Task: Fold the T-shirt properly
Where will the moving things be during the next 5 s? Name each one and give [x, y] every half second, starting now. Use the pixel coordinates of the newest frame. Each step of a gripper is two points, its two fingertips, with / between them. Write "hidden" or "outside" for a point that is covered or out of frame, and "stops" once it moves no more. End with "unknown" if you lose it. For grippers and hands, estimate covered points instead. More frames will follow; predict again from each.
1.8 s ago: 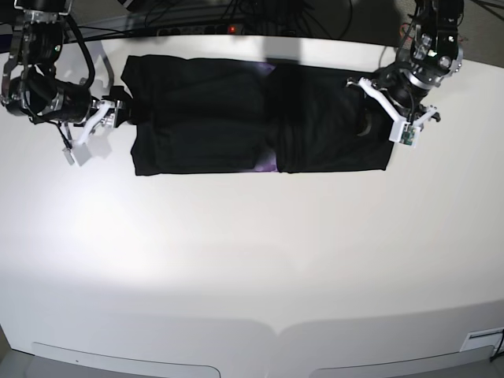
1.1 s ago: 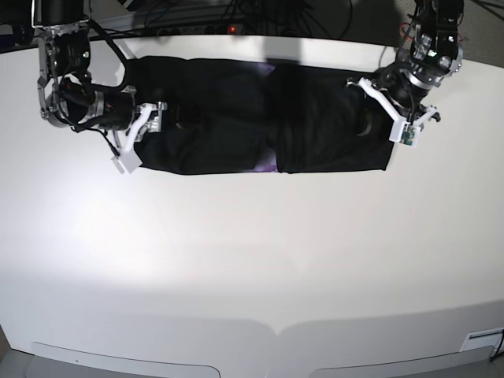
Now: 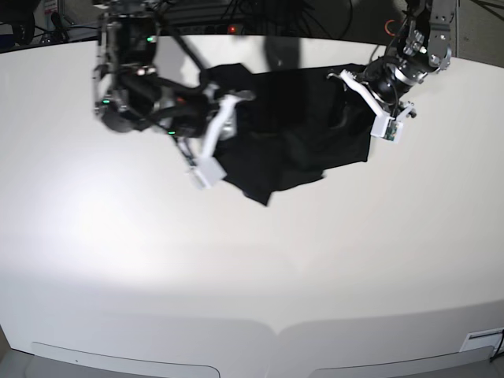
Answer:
black T-shirt with sun print: [287, 126] [305, 124] [323, 122] [331, 117] [341, 117] [341, 117] [341, 130] [348, 173] [354, 197] stops
robot's left gripper: [339, 119]/[322, 110] [339, 119]/[322, 110] [340, 117]/[323, 107] [427, 163]/[407, 154] [462, 154]/[441, 148] [405, 120]/[405, 120] [382, 82]/[382, 82] [396, 154]/[396, 154] [396, 168]/[396, 168] [409, 132]/[409, 132] [399, 136]/[399, 136]
robot's right gripper: [277, 140]/[274, 143] [371, 131]/[368, 134] [393, 120]/[375, 137] [404, 122]/[385, 140] [429, 119]/[413, 142] [321, 195]/[321, 196] [301, 200]/[300, 200] [282, 170]/[281, 171] [271, 215]/[270, 216] [297, 259]/[297, 260] [300, 273]/[300, 274]

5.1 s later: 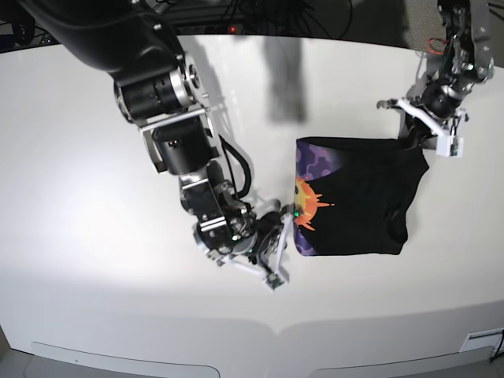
black T-shirt with sun print: [355, 195] [352, 211] [351, 199] [352, 185] [352, 185] [354, 180] [335, 174] [314, 166] stops
robot's left gripper: [399, 147]/[399, 147] [398, 183]/[398, 183] [399, 191]/[399, 191] [413, 187]/[413, 187] [410, 158]/[410, 158] [394, 147]/[394, 147] [371, 145]/[371, 145] [358, 137]/[358, 137] [391, 103]/[391, 103] [393, 29]/[393, 29] outside
robot's right gripper: [308, 250]/[308, 251] [319, 218]/[318, 218] [338, 159]/[337, 160] [275, 185]/[274, 185] [290, 207]/[289, 208] [323, 175]/[323, 176] [314, 142]/[313, 143] [288, 122]/[287, 122] [245, 119]/[244, 120] [167, 44]/[166, 45] outside

